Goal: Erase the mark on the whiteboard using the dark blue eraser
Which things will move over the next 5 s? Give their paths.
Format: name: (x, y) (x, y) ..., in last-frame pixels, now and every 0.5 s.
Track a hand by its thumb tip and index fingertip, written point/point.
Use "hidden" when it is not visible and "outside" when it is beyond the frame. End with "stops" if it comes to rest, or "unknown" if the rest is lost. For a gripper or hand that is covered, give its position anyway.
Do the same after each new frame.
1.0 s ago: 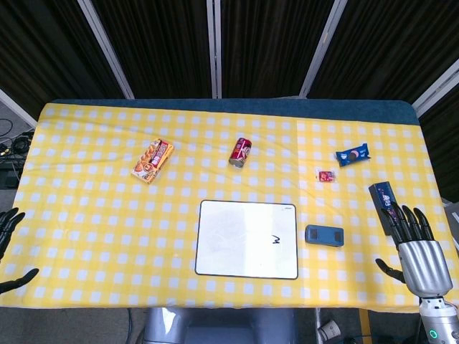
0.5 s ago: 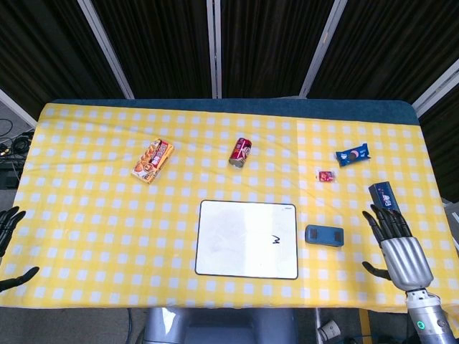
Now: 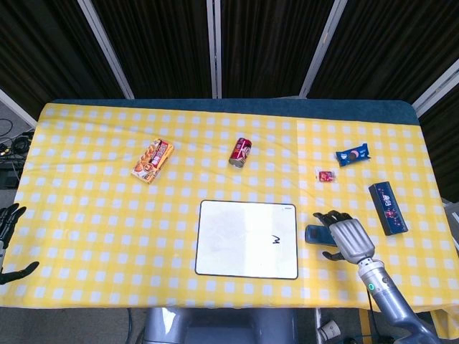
dark blue eraser: (324, 236) (324, 236) (323, 235) (309, 232) (282, 227) (282, 232) (276, 254) (280, 235) (279, 239) (275, 251) (283, 236)
right robot hand: (323, 253)/(313, 214) (321, 250)/(312, 219) (320, 247)/(313, 220) (306, 242)/(301, 219) (280, 238)/(273, 214) (281, 242)/(272, 221) (278, 264)/(264, 244) (278, 245)/(273, 224) (276, 249)/(272, 227) (272, 262)/(266, 240) (278, 245)/(275, 223)

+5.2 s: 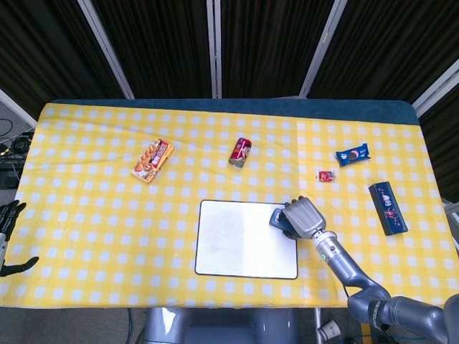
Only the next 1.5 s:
dark blue eraser: (288, 223) (304, 220) (315, 224) (314, 224)
right robot hand: (283, 231)/(283, 209) (300, 229)/(299, 207) (315, 238)/(311, 206) (319, 244)/(310, 199)

